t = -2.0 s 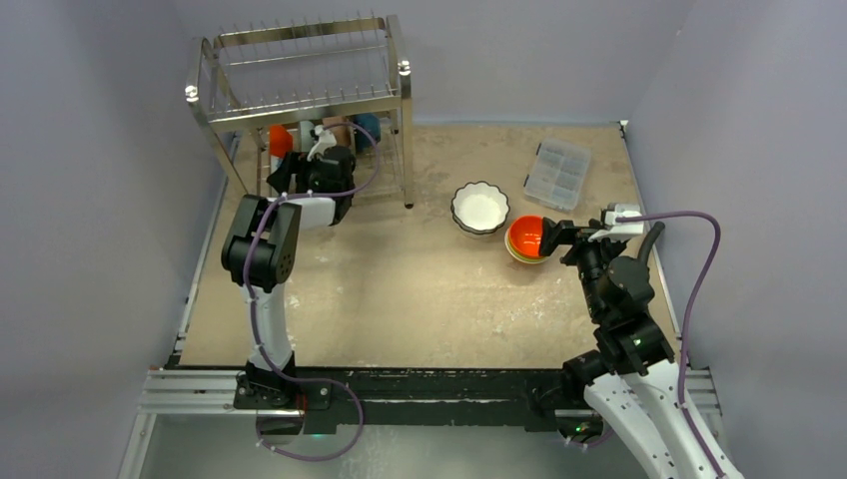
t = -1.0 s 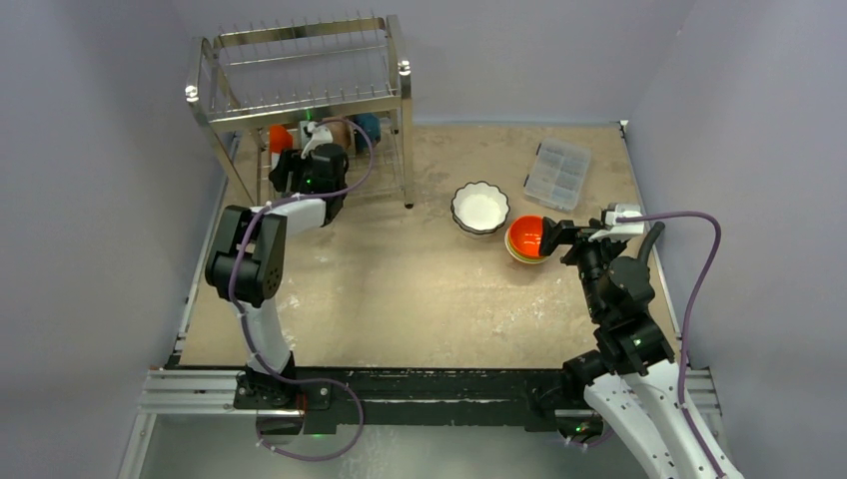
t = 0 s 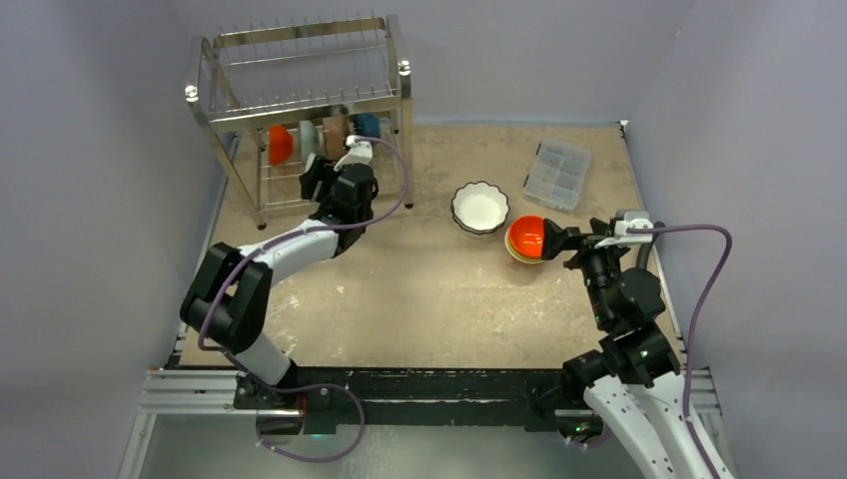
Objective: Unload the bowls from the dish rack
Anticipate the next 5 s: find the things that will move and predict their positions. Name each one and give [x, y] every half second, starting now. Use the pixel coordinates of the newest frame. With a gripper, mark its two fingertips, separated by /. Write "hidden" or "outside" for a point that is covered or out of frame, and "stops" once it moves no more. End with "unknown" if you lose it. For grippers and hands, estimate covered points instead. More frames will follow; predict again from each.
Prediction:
blue and white patterned bowl: [312, 168] [345, 195] [366, 227] [386, 255] [397, 263] [407, 269] [412, 272] [417, 273] [418, 271] [419, 268] [429, 241]
robot's left gripper: [304, 175]/[330, 179] [330, 203]/[356, 209] [360, 237]/[382, 249] [384, 254]/[401, 268] [400, 263]/[407, 278] [413, 271]/[417, 285] [421, 274]/[423, 288] [425, 279]/[425, 291] [431, 282]/[430, 294] [431, 280]/[431, 292] [422, 272]/[426, 288]
robot's right gripper: [546, 218]/[590, 217] [535, 218]/[577, 214] [505, 218]/[544, 211] [485, 225]/[520, 217] [469, 230]/[500, 221] [433, 248]/[461, 236] [422, 266]/[447, 252] [417, 284]/[433, 273] [425, 270]/[426, 269] [429, 260]/[430, 260] [443, 231]/[444, 230]

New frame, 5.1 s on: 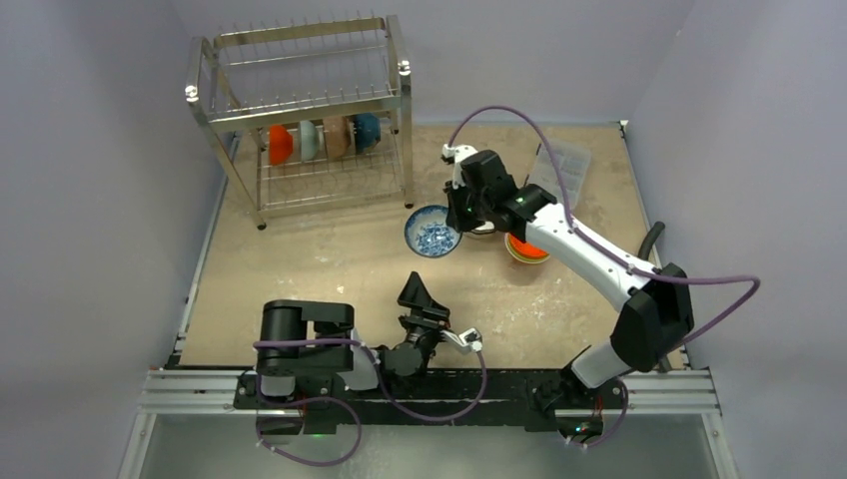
blue and white patterned bowl: [433, 232] [471, 220] [482, 248] [485, 264] [486, 269] [482, 274] stops
robot's left gripper: [419, 271]/[425, 288] [394, 248]/[419, 267] [364, 229]/[398, 244] [332, 231]/[371, 237] [330, 235]/[369, 241] [329, 236]/[368, 241] [328, 236]/[367, 240] [325, 236]/[365, 239] [323, 236]/[363, 238] [323, 223]/[362, 222] [327, 195]/[363, 189]
robot's right gripper: [451, 219]/[452, 219] [493, 213]/[494, 213] [503, 246]/[503, 246] [503, 261]/[504, 261] [504, 266]/[505, 266] [499, 270]/[500, 270] [492, 271]/[497, 272] [488, 260]/[504, 262] [496, 226]/[532, 228] [537, 205]/[581, 207] [548, 214]/[593, 215]

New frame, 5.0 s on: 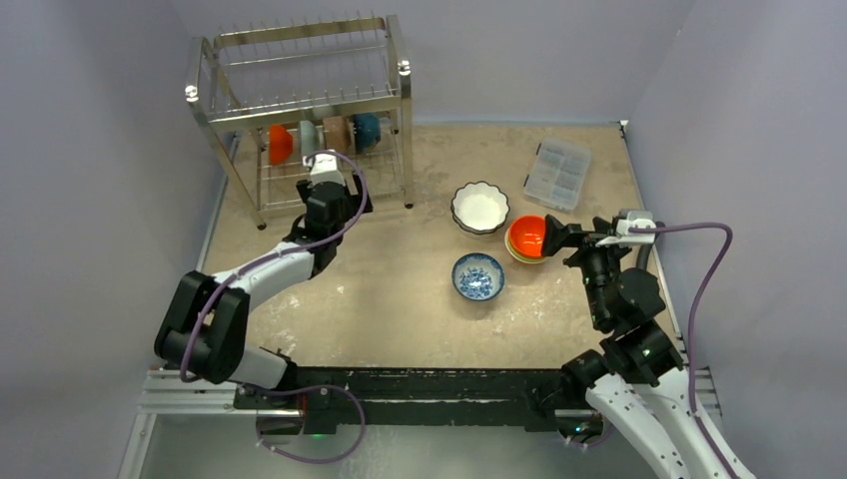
robot's left gripper: [327, 194]/[363, 188] [335, 176]/[368, 171] [338, 156]/[370, 149] [350, 147]/[380, 140] [354, 140]/[383, 133] [352, 134]/[381, 127] [353, 140]/[382, 135] [349, 150]/[382, 150] [356, 171]/[387, 185] [358, 164]/[385, 182] [352, 166]/[379, 187]

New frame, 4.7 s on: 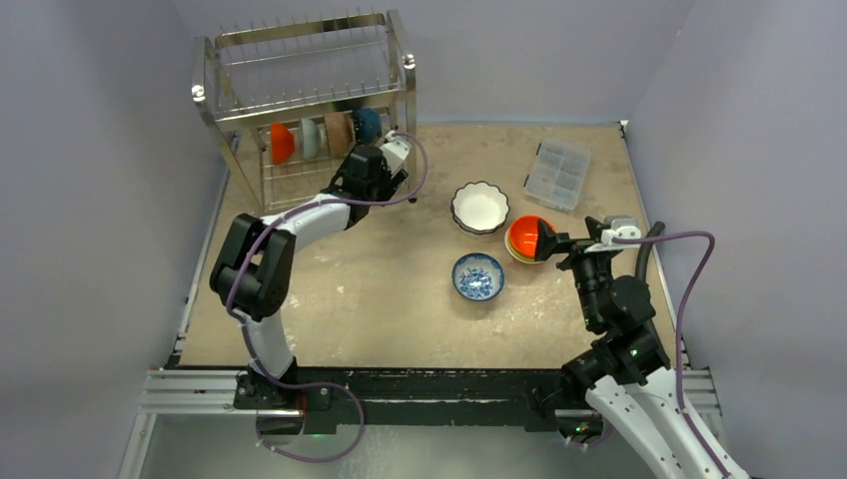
metal dish rack: [311, 115] [311, 115] [311, 115] [312, 118] [311, 124] [309, 139] stops
dark teal bowl: [367, 126] [367, 126] [367, 126] [369, 130] [371, 138] [377, 157] stops
robot's left gripper: [356, 166]/[383, 185] [349, 178]/[374, 200] [350, 196]/[371, 217] [373, 198]/[392, 220] [378, 207]/[397, 227] [388, 228]/[407, 249] [370, 240]/[395, 258] [347, 225]/[380, 230] [345, 201]/[378, 201] [341, 189]/[373, 190] [348, 176]/[380, 176]

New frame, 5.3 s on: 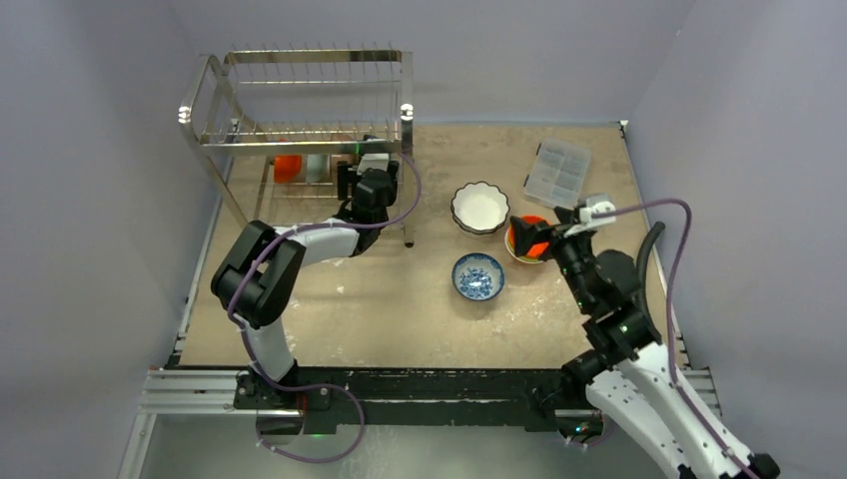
robot's left gripper: [347, 175]/[380, 175] [347, 174]/[380, 174] [349, 175]/[382, 177] [349, 174]/[382, 176] [350, 170]/[383, 172] [352, 168]/[385, 170] [356, 165]/[389, 166] [358, 161]/[390, 160] [361, 157]/[392, 154] [357, 155]/[388, 149] [358, 163]/[390, 157]
robot's right gripper: [512, 216]/[553, 206] [456, 222]/[487, 207] [409, 218]/[434, 192] [411, 222]/[418, 190] [405, 209]/[404, 186] [405, 217]/[403, 211] [406, 217]/[405, 213] [407, 215]/[406, 210] stops

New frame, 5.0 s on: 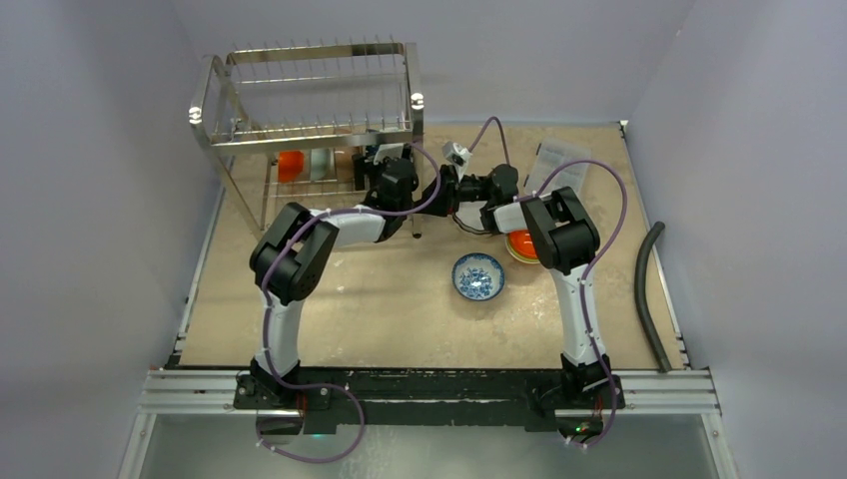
robot's left gripper: [358, 164]/[390, 158] [359, 161]/[394, 154] [360, 156]/[394, 148] [363, 154]/[396, 146] [364, 156]/[395, 147] [367, 156]/[397, 150] [368, 160]/[396, 156] [369, 162]/[396, 159] [372, 164]/[396, 162] [384, 164]/[396, 163] [383, 165]/[395, 165]

